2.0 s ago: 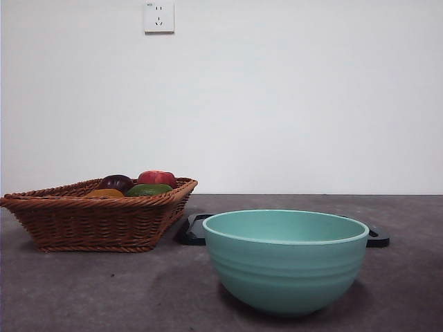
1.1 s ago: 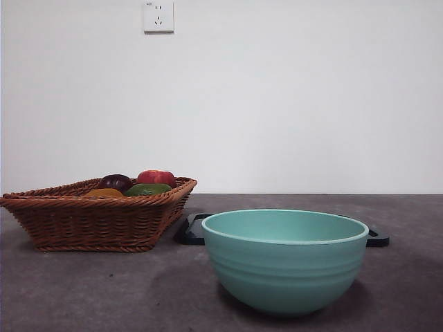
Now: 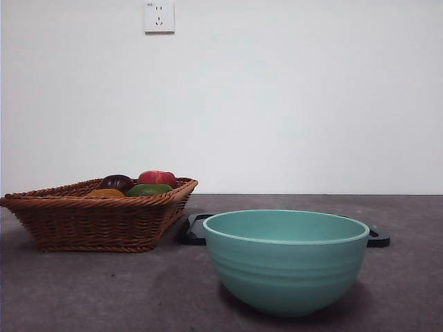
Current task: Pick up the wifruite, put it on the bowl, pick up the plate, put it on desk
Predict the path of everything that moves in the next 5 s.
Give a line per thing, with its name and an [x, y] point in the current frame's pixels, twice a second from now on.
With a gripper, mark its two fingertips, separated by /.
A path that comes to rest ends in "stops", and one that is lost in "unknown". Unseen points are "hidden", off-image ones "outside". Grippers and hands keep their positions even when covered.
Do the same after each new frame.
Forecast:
orange-brown round fruit: [105, 206] [105, 206] [105, 206] [105, 206] [105, 206] [105, 206] [105, 206] [105, 205] [109, 178] [135, 80] [204, 52]
left black gripper: outside outside outside outside outside [0, 82]/[69, 56] [55, 160]/[126, 153] [73, 210]/[140, 208] [92, 187]/[133, 187] [113, 83]/[165, 88] [173, 59]/[241, 61]

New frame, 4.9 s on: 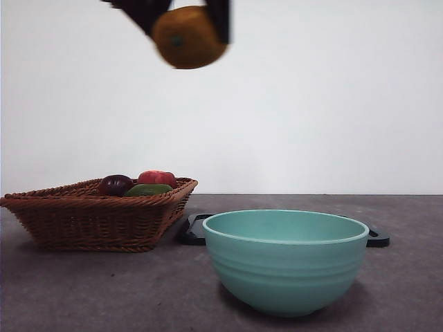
orange-brown round fruit: [190, 37] [258, 111] [282, 195] [276, 235] [273, 256] stops
left black gripper: [159, 44]/[226, 44] [225, 121]/[303, 124] [251, 206]/[324, 212] [244, 246]/[313, 253] [233, 254]/[318, 261] [224, 121]/[321, 113] outside outside outside outside outside

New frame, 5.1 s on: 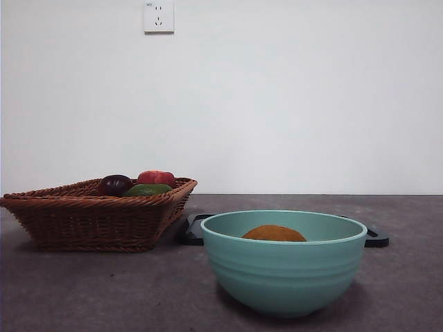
orange-brown round fruit: [274, 257] [274, 257] [274, 257] [274, 257] [274, 257] [264, 255] hidden [255, 205] hidden hidden hidden
teal bowl: [284, 261] [284, 261] [284, 261] [284, 261] [284, 261] [284, 259] [275, 174] [265, 195] [274, 209] stops
right black gripper: outside outside [334, 108]/[419, 125] [315, 213]/[400, 216] [312, 245]/[381, 247] [336, 256]/[347, 254] [317, 171]/[324, 173] [301, 189]/[307, 192] [291, 199]/[322, 206] [355, 29]/[394, 36] outside

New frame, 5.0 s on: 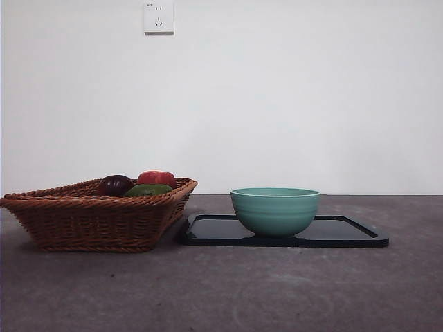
left black gripper: outside outside outside outside outside [179, 79]/[278, 38] [212, 103]/[299, 78] [242, 130]/[316, 117] [250, 151]/[316, 144] [251, 178]/[314, 178] [249, 196]/[309, 197]

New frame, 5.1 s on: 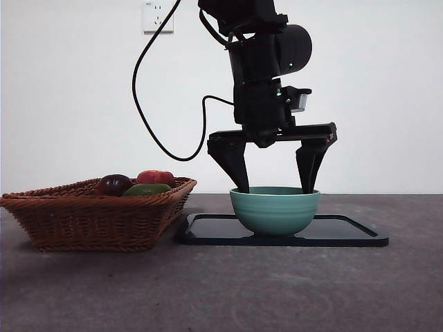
orange-brown round fruit: hidden hidden hidden [273, 122] [275, 55] [201, 6] [74, 5] [75, 63] [84, 148] [104, 190] [115, 205]
left black gripper: [248, 199]/[307, 200] [247, 204]/[305, 205] [251, 216]/[294, 217] [255, 166]/[293, 168] [257, 61]/[300, 58] [176, 10]/[230, 12] [39, 0]/[107, 20] [43, 60]/[111, 79] [64, 151]/[113, 158] [85, 194]/[129, 196] [86, 169]/[149, 169]

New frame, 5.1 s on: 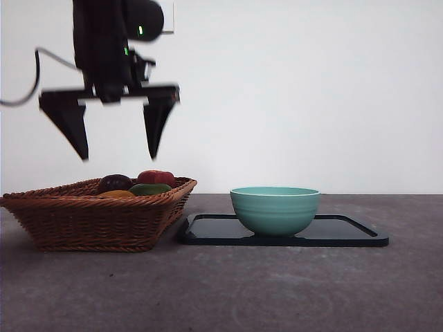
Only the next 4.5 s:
teal bowl: [276, 210] [276, 210] [276, 210] [276, 210] [276, 210] [276, 210] [276, 210] [285, 173] [300, 118] [310, 176]
right black gripper: outside outside outside [388, 0]/[438, 28] [333, 78]/[393, 97] [282, 164]/[347, 175] [291, 194]/[326, 199] [318, 163]/[324, 164] [341, 107]/[348, 107] [354, 161]/[363, 159]

